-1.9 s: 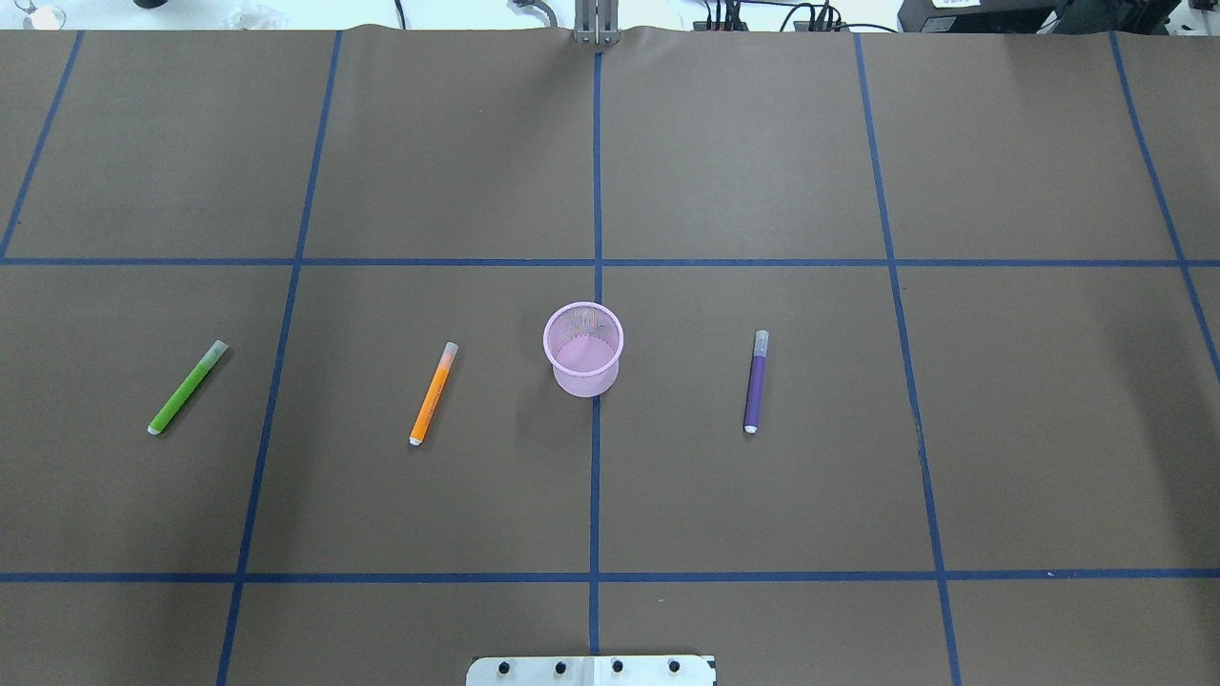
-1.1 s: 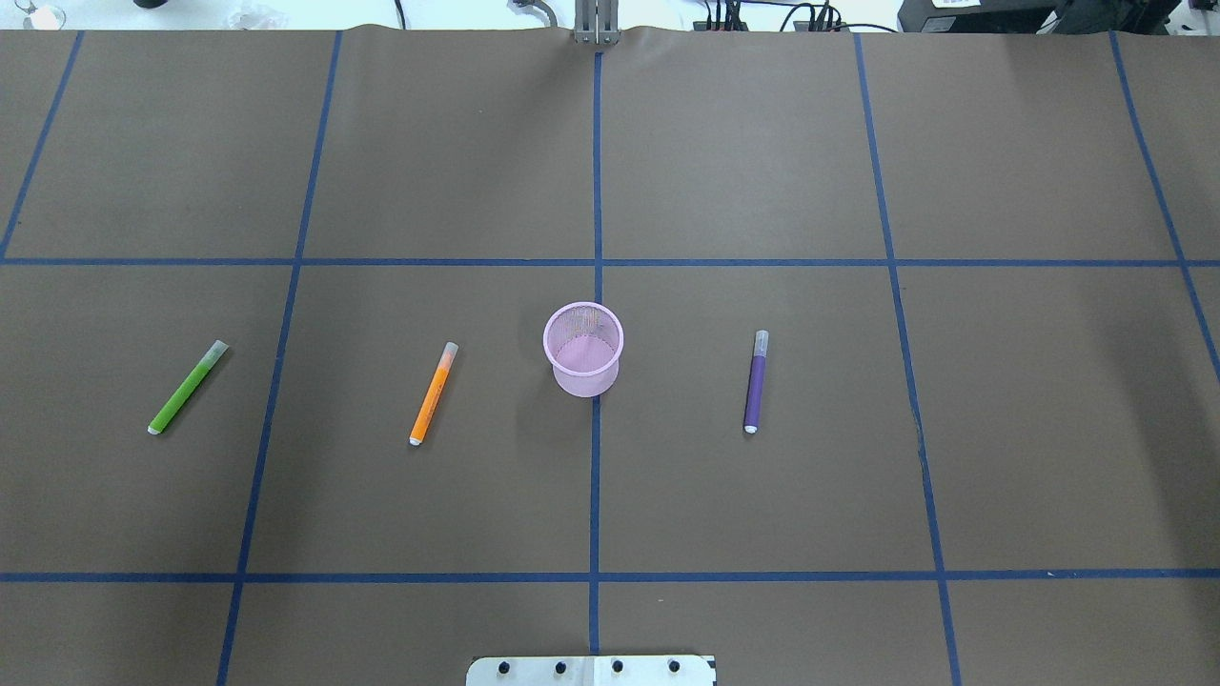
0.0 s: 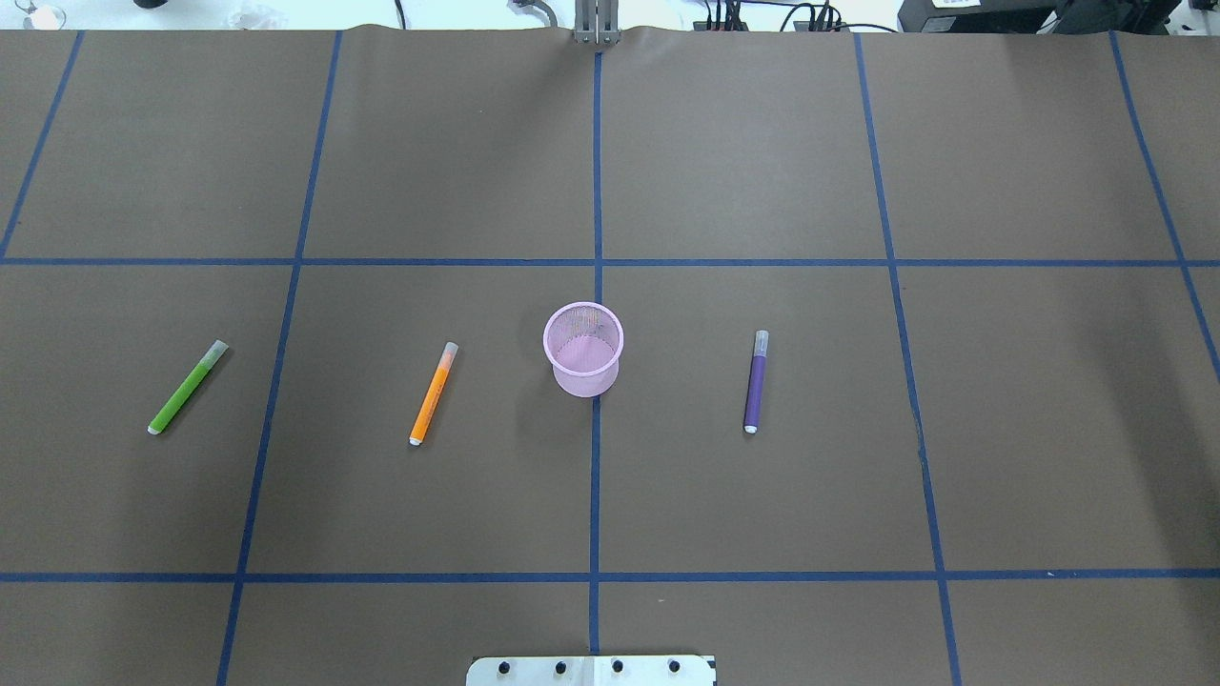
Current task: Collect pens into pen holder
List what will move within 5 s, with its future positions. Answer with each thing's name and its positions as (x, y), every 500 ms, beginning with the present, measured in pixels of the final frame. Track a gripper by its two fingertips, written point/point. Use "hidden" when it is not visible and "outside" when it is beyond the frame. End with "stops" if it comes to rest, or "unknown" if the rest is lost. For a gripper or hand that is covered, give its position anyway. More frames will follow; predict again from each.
robot's right gripper: outside outside outside outside outside outside outside outside outside outside (1203, 293)/(1215, 291)

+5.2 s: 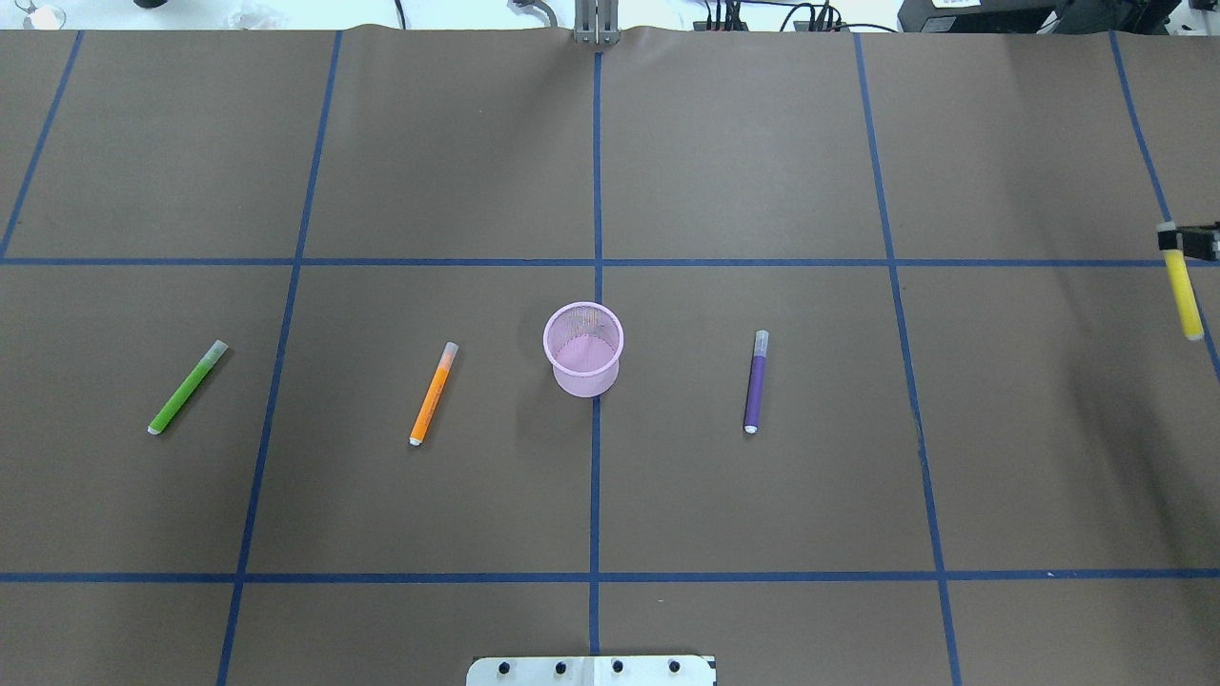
yellow pen: (1182, 282) (1023, 234) (861, 195) (674, 245) (585, 275) (573, 303) (576, 317) (581, 327) (586, 337) stops
robot's left gripper: outside outside outside outside outside outside outside outside (41, 229)/(97, 265) (129, 292)/(179, 326) (168, 316)/(215, 349)
robot's right gripper: (1160, 242)/(1171, 239) (1026, 164)/(1036, 159) (829, 149)/(840, 143) (632, 207)/(646, 201) (561, 236)/(576, 231) (554, 264)/(568, 259) (541, 272)/(585, 257) (540, 247)/(620, 226) (649, 168)/(728, 156) (805, 127)/(878, 115) (869, 130)/(940, 113)

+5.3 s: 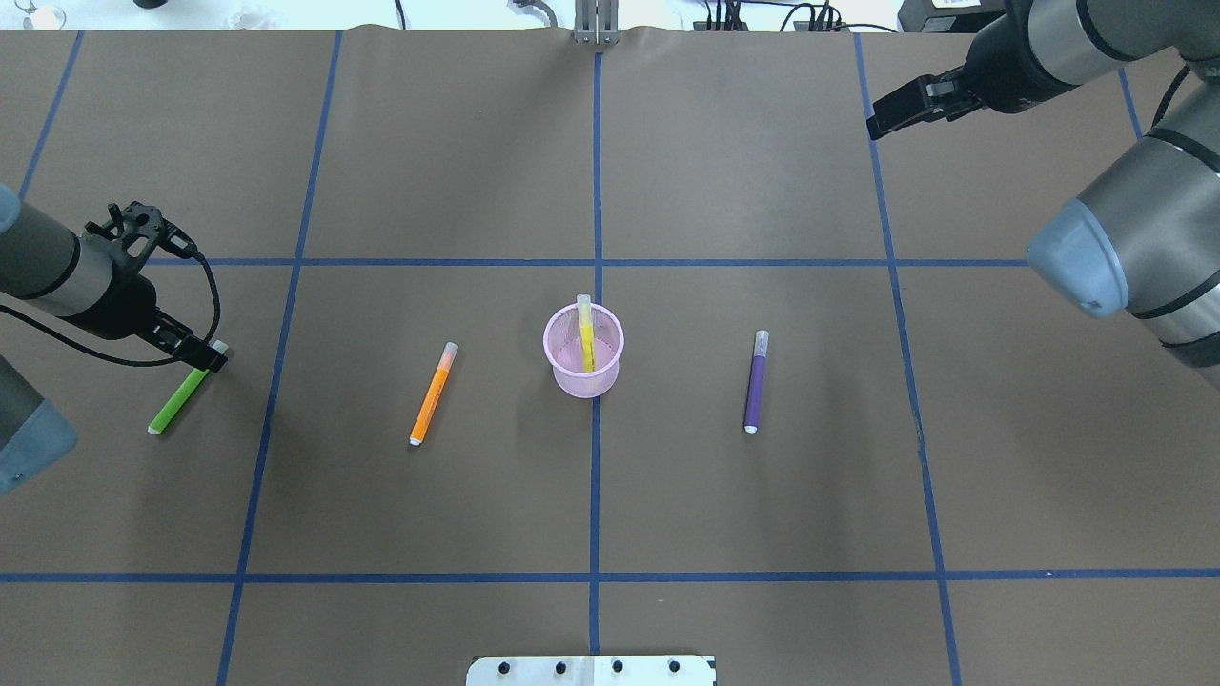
green pen: (187, 387) (187, 387) (187, 387) (187, 387) (192, 390) (230, 361) (272, 328) (355, 260) (522, 255) (567, 276) (576, 314)
robot's left gripper: (184, 336)/(223, 365) (195, 354)/(226, 376) (199, 358)/(225, 377) (205, 357)/(230, 375) (215, 358)/(230, 369) (227, 354)/(235, 360) (280, 301)/(288, 309) (368, 215)/(375, 223) (523, 208)/(532, 214) (567, 231)/(576, 237) (565, 240)/(575, 247)

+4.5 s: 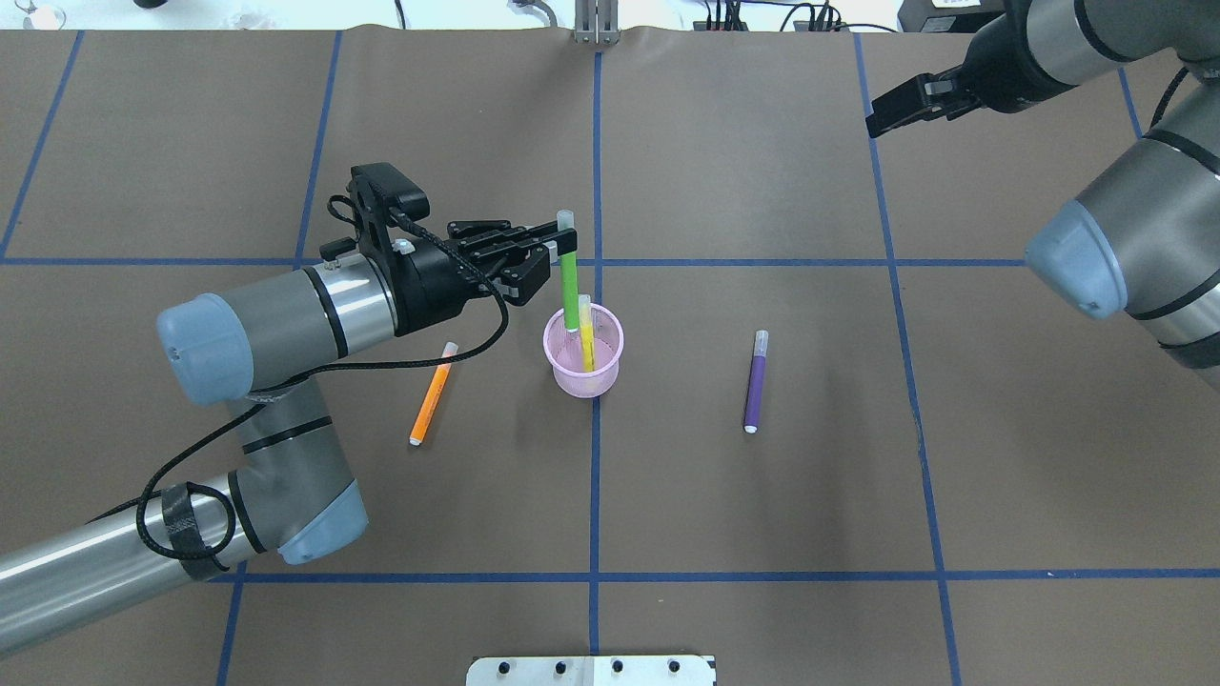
green pen: (568, 276) (576, 315) (581, 339) stops
robot's left gripper: (567, 232)/(576, 238) (565, 241)/(575, 247) (569, 249)/(604, 272) (522, 251)/(571, 284) (331, 211)/(385, 239) (53, 152)/(104, 178) outside outside outside outside outside
robot's right gripper: (871, 129)/(942, 112) (871, 130)/(942, 113) (871, 130)/(942, 113) (869, 130)/(940, 115) (842, 153)/(914, 143) (788, 222)/(865, 222) (738, 310)/(813, 315) (724, 347)/(785, 350) (733, 355)/(778, 357) (740, 360)/(775, 361) (752, 360)/(765, 361)

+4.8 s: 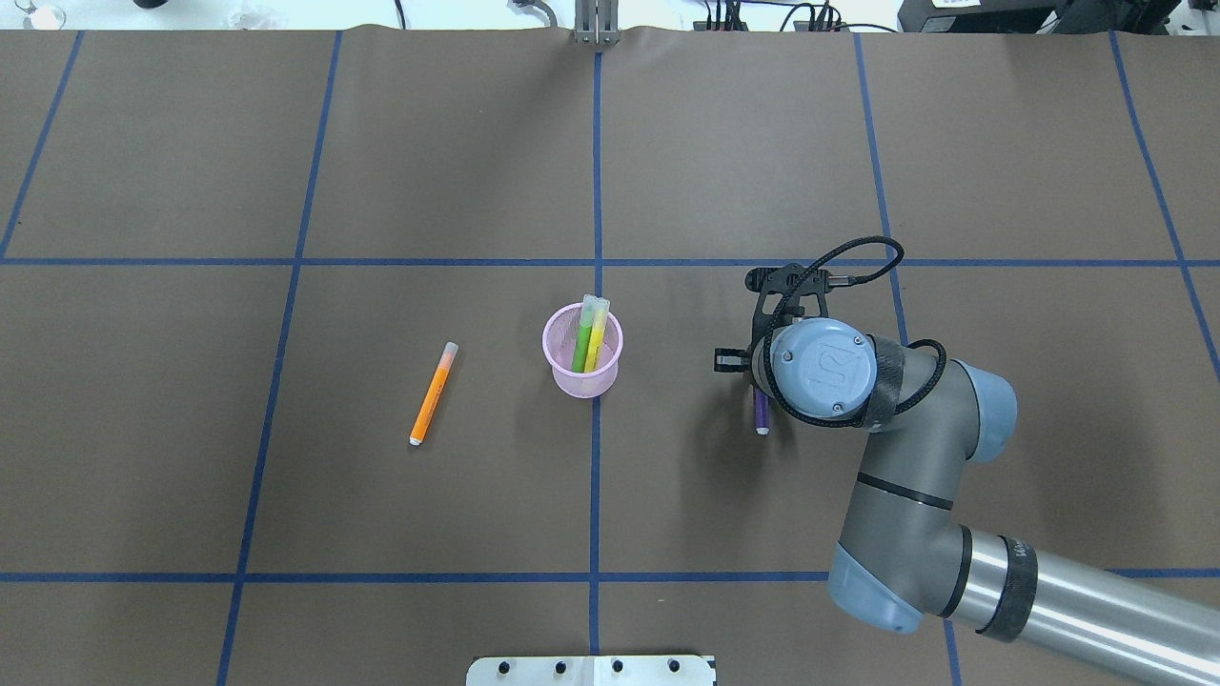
purple pen: (761, 383) (754, 357) (712, 331) (666, 306) (620, 281) hidden hidden hidden (583, 339) stops
robot's left gripper: outside outside outside outside outside outside outside outside/(19, 215) (107, 227)/(164, 250) (275, 279)/(337, 297) (373, 304)/(434, 320)
robot's right gripper: (750, 361)/(768, 362) (746, 339)/(760, 340) (720, 261)/(735, 262) (660, 234)/(676, 237) (612, 248)/(629, 250) (595, 262)/(611, 264) (575, 266)/(619, 271) (570, 244)/(655, 255) (655, 175)/(741, 183) (834, 116)/(920, 108) (969, 117)/(1048, 96)

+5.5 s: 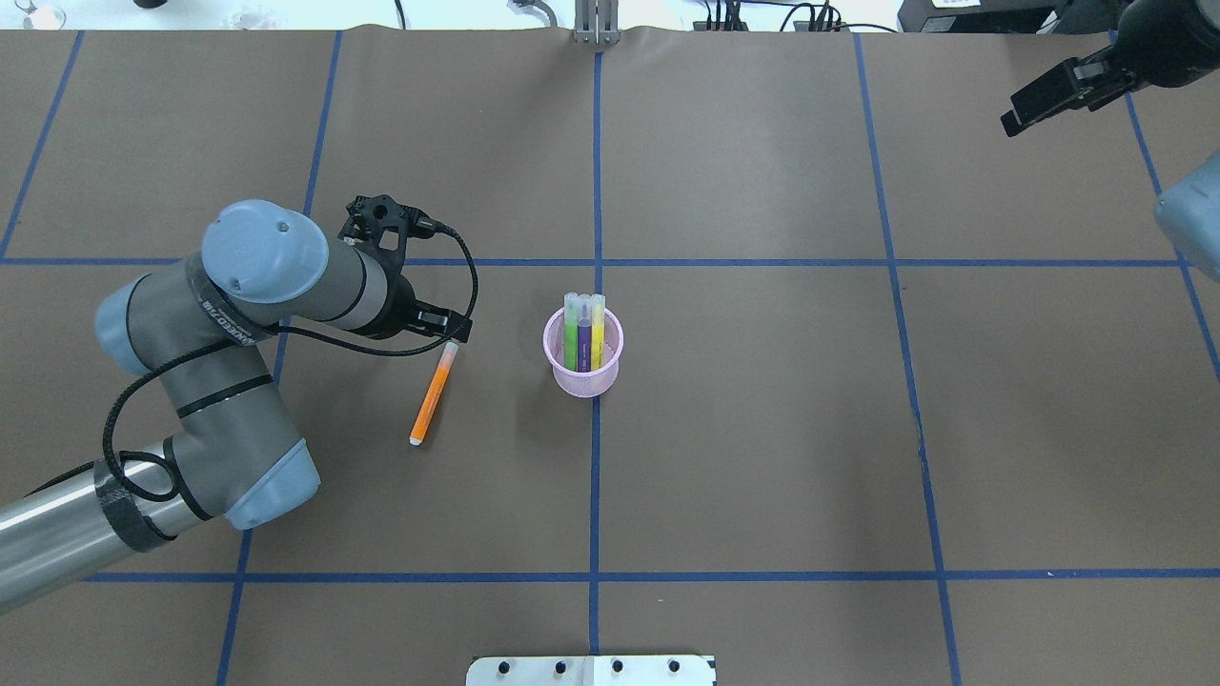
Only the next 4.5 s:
orange pen: (433, 394) (433, 394) (433, 394) (433, 394) (433, 394) (438, 390) (480, 341) (550, 290) (590, 284) (583, 284)
robot's left gripper: (409, 324)/(464, 338) (426, 342)/(466, 353) (429, 349)/(463, 359) (432, 354)/(462, 363) (437, 365)/(463, 373) (449, 358)/(460, 362) (486, 307)/(497, 311) (559, 246)/(571, 250) (592, 244)/(604, 248) (578, 247)/(590, 251)

